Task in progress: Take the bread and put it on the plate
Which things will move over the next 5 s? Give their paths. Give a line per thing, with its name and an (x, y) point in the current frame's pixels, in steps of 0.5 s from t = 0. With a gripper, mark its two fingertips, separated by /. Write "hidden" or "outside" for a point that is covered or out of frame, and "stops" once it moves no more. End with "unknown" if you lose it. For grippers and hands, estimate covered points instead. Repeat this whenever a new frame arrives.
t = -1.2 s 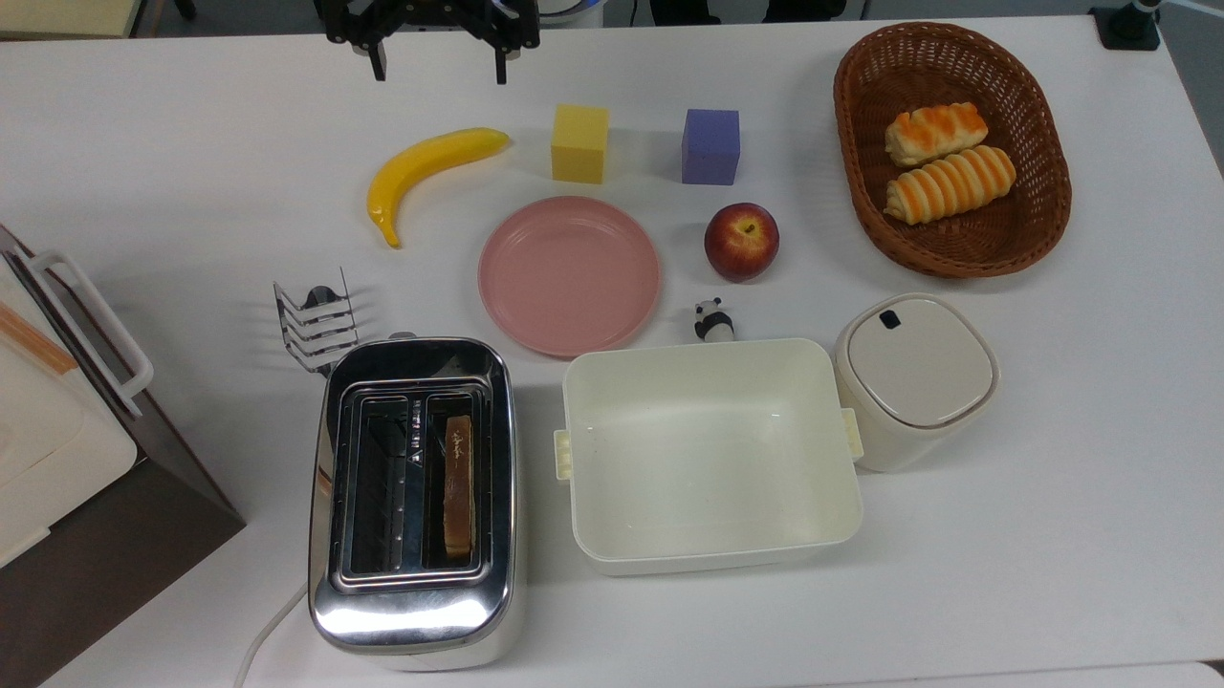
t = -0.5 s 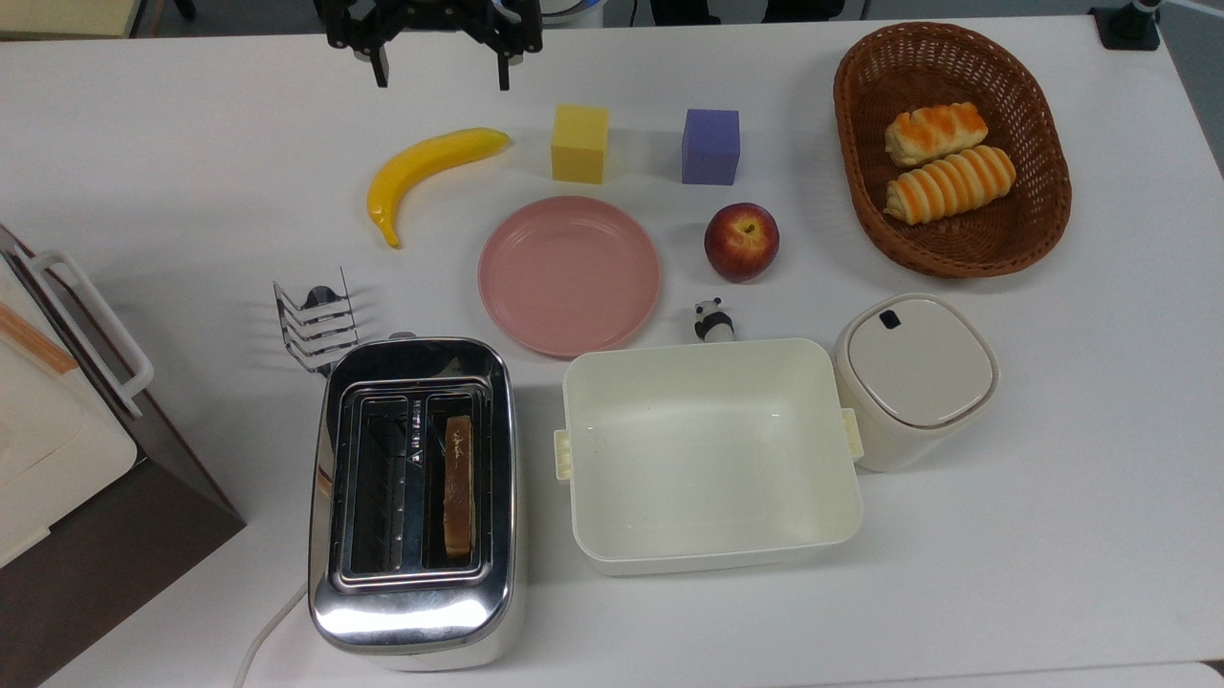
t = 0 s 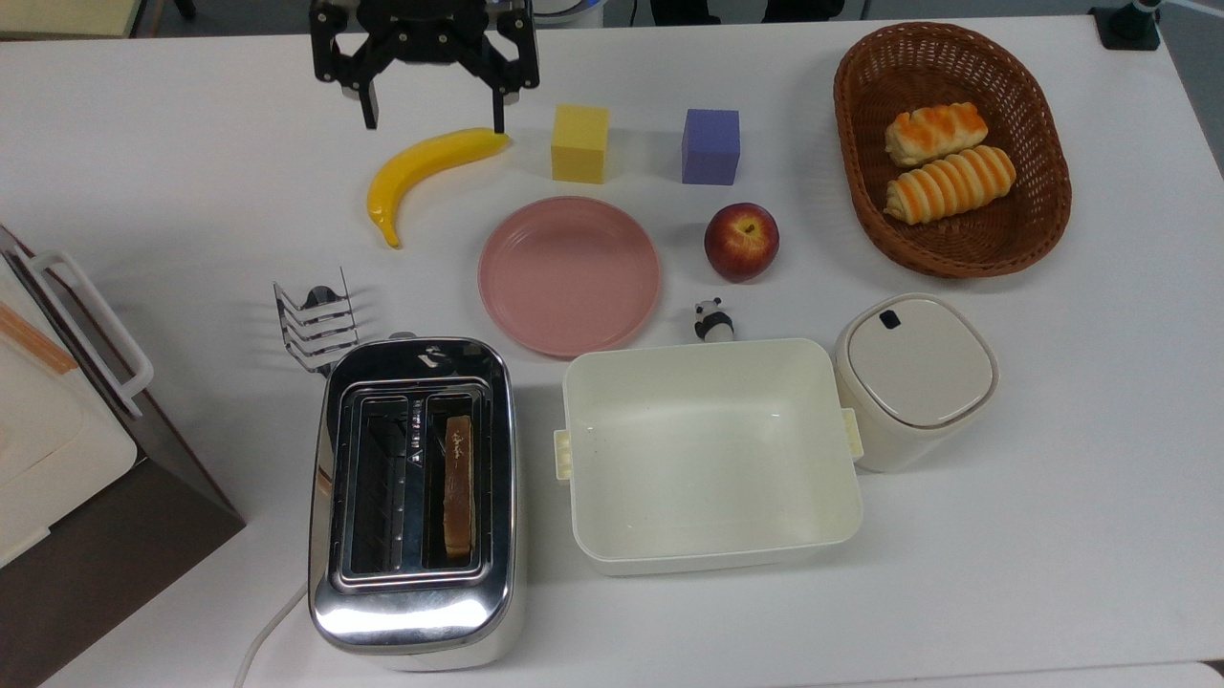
slice of brown bread: (459, 487) (459, 487) (459, 487) (459, 487) (459, 487) (457, 489) (444, 489) (419, 441) (424, 324) (446, 208) (494, 163)
gripper: (378, 122)/(494, 126) (374, 243)/(492, 247) (398, 367)/(512, 370) (408, 418)/(516, 423) (433, 442)/(491, 443) (450, 448)/(465, 448) (438, 443)/(450, 443) (408, 373)/(422, 374) (406, 267)/(420, 267) (429, 147)/(441, 145) (480, 108)/(491, 105)

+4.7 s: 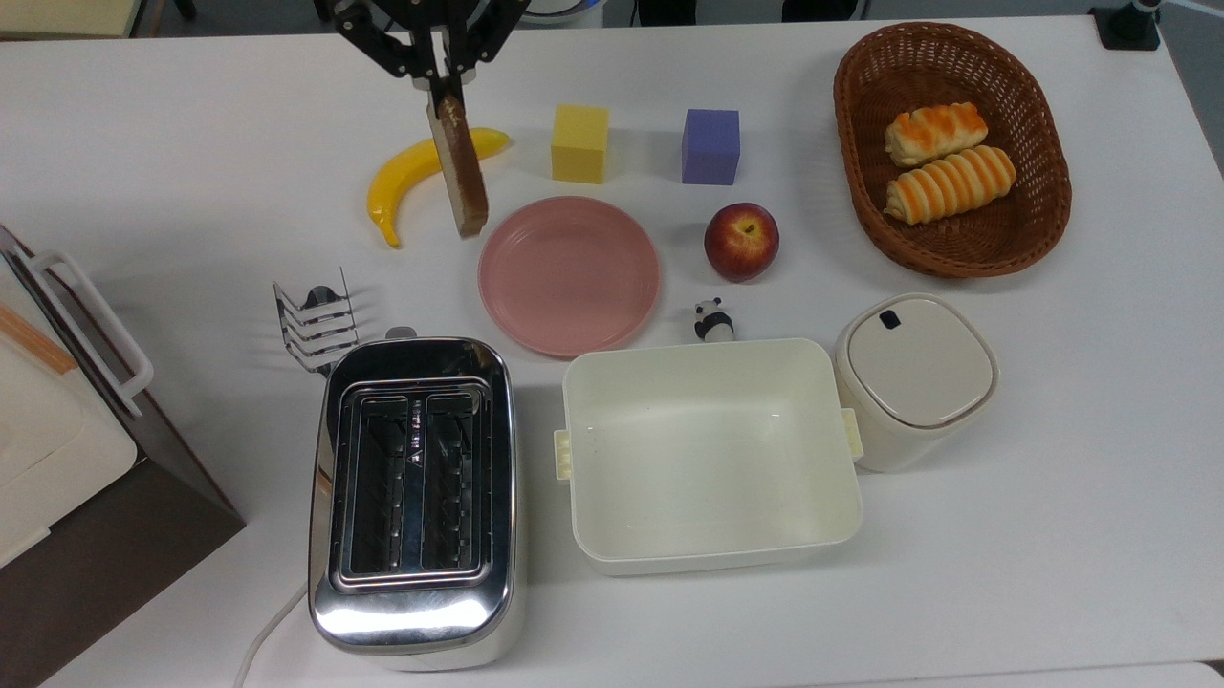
slice of brown bread: (457, 162) (522, 164) (544, 203) (588, 203) (603, 211) (582, 257) (564, 290) stops
gripper: (444, 112)/(455, 110) (513, 129)/(523, 126) (538, 181)/(546, 177) (584, 178)/(591, 175) (601, 189)/(616, 183) (566, 201)/(637, 172) (548, 200)/(633, 166) (483, 141)/(586, 130) (366, 30)/(479, 38) stops

